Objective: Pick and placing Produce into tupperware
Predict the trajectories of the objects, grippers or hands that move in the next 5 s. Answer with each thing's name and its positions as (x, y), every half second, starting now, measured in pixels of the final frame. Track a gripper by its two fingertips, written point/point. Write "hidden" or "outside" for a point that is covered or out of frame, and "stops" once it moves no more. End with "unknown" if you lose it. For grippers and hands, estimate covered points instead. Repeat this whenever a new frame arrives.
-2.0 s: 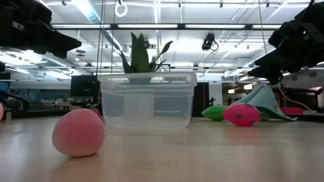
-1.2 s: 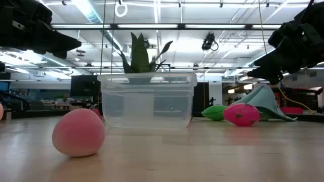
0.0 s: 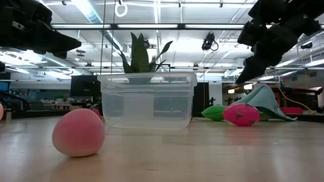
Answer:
pink toy dragon fruit: (241, 115) (241, 115) (240, 115) (238, 114) (234, 109) (228, 97) (221, 84) (204, 59) (183, 52) (173, 67) (169, 78)
robot's right gripper: (241, 77)/(237, 83) (248, 92)/(241, 98) (250, 110)/(242, 112) (240, 110)/(234, 113) (238, 121)/(232, 122) (234, 118)/(228, 119) (223, 89)/(218, 94) (208, 54)/(202, 63) (185, 55)/(179, 63) (176, 72)/(170, 78) (174, 80)/(168, 85)

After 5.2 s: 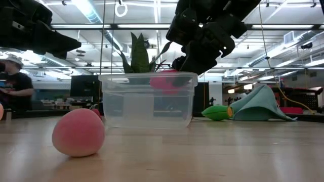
pink toy dragon fruit: (168, 82) (170, 106) (176, 112) stops
robot's right gripper: (174, 85)/(167, 90) (176, 84)/(168, 89) (172, 75)/(164, 81) (186, 55)/(181, 62) (217, 62)/(214, 70) (220, 76)/(219, 82) (210, 74)/(212, 78) (213, 79)/(216, 84) (217, 85)/(221, 90) (216, 103)/(221, 108) (204, 115)/(209, 118)

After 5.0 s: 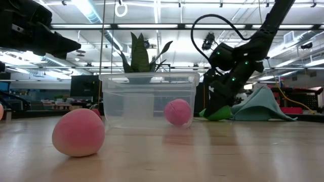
pink toy dragon fruit: (178, 112) (178, 112) (178, 112) (178, 112) (178, 112) (178, 112) (178, 112) (179, 110) (183, 108) (186, 111) (186, 112)
green toy corn: (216, 113) (216, 113) (216, 112) (210, 84) (201, 49) (187, 44) (168, 60) (163, 79) (157, 93) (148, 108) (145, 112)
clear plastic tupperware: (149, 100) (149, 100) (149, 100) (149, 100) (149, 100) (149, 100) (149, 100) (152, 97) (157, 95) (160, 98) (161, 101)
robot's right gripper: (204, 115)/(209, 118) (208, 114)/(211, 115) (207, 113)/(210, 114) (202, 84)/(204, 90) (194, 36)/(191, 50) (175, 28)/(171, 44) (158, 59)/(157, 70) (154, 80)/(153, 88) (153, 81)/(152, 89) (153, 80)/(152, 89) (162, 59)/(160, 68)

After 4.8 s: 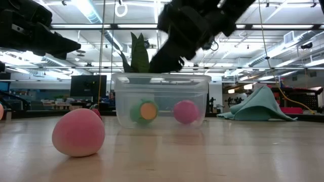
green toy corn: (144, 112) (146, 111) (148, 111) stops
robot's right gripper: (151, 63)/(150, 73) (180, 69)/(181, 74) (196, 99)/(198, 103) (199, 112)/(202, 115) (196, 116)/(199, 119) (201, 121)/(203, 123) (204, 123)/(205, 125) (206, 125)/(208, 126) (208, 126)/(209, 126) (209, 127)/(209, 127) (209, 119)/(209, 119)

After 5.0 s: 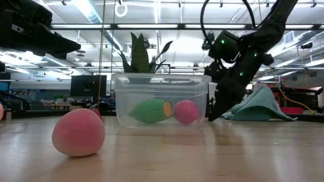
small dark red cherry: hidden (184, 82) (172, 71) (165, 75) (171, 89) (167, 87) (168, 106) (170, 118) stops
robot's left gripper: (79, 47)/(76, 46) (79, 47)/(76, 46) (79, 47)/(76, 46) (79, 47)/(76, 46) (79, 47)/(76, 46) (79, 47)/(76, 46) (79, 47)/(75, 46) (79, 48)/(75, 46) (78, 56)/(75, 54) (82, 83)/(77, 82) (80, 102)/(77, 101)
robot's right gripper: (209, 119)/(209, 119) (199, 90)/(199, 90) (189, 68)/(189, 68) (186, 70)/(186, 70) (194, 85)/(194, 85) (187, 80)/(186, 80) (183, 77)/(181, 80) (204, 43)/(201, 50) (228, 28)/(223, 36) (227, 38)/(222, 45) (224, 35)/(220, 42)

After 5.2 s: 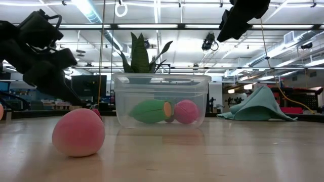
red toy strawberry: (94, 116) (94, 116) (94, 116) (94, 116) (94, 116) (94, 116) (99, 110) (107, 92) (114, 74) (120, 69) (125, 66)
robot's left gripper: (82, 104)/(78, 103) (85, 109)/(81, 108) (86, 113)/(82, 113) (88, 111)/(84, 111) (87, 111)/(85, 111) (86, 112)/(85, 112) (89, 108)/(89, 108) (99, 91)/(99, 91) (107, 71)/(106, 71) (105, 59)/(105, 59) (112, 59)/(112, 59)
robot's right gripper: (224, 35)/(220, 42) (224, 35)/(220, 42) (224, 35)/(220, 43) (224, 35)/(220, 43) (224, 35)/(220, 43) (223, 36)/(219, 43) (223, 36)/(219, 43) (221, 37)/(218, 44) (221, 37)/(217, 44) (219, 35)/(215, 42) (215, 37)/(213, 43)

